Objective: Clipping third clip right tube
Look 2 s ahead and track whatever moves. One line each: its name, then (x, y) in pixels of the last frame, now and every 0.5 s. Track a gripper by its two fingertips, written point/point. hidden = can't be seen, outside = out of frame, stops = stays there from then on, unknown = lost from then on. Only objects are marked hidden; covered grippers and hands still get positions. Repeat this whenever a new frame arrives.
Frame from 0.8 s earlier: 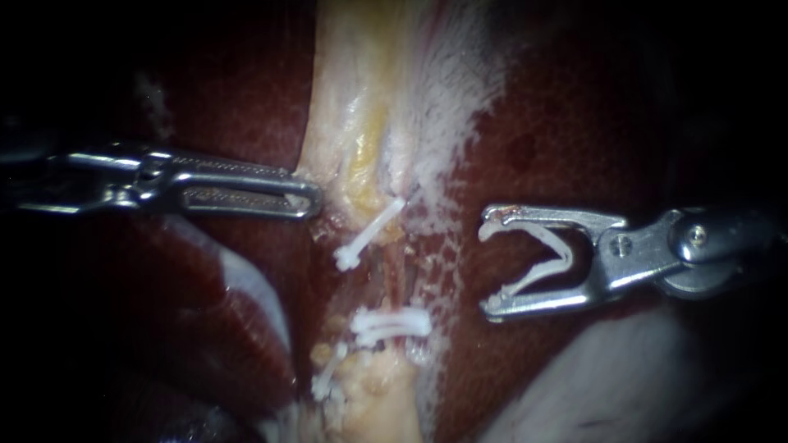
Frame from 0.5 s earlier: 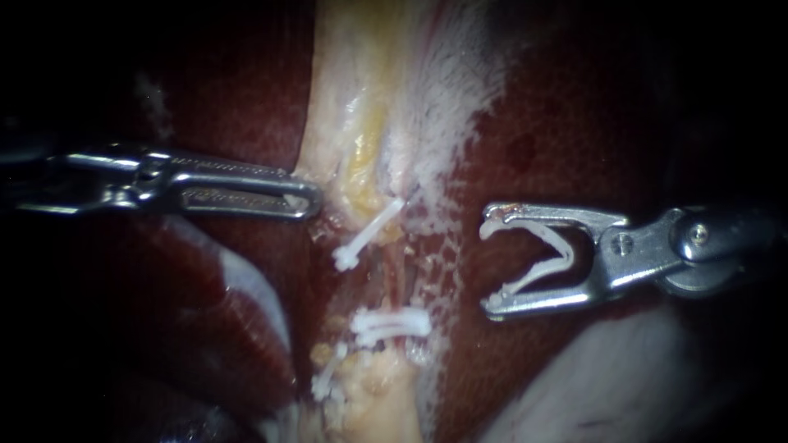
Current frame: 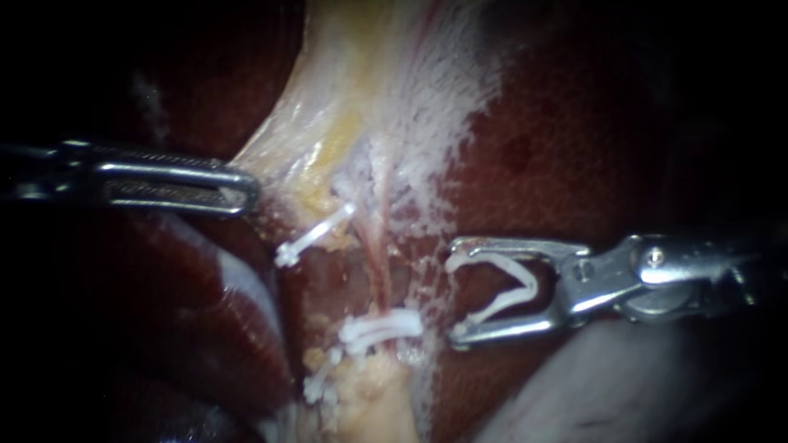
open white surgical clip: (495, 290) (432, 299) (398, 304) (369, 314) (372, 309)
yellowish gallbladder tissue: (332, 126) (318, 133) stops
left gripper: (251, 182)/(259, 197) (227, 202)/(234, 218) stops
right gripper: (452, 245)/(453, 342) (394, 260)/(388, 346) (374, 260)/(352, 342) (335, 277)/(326, 361) (335, 274)/(329, 348)

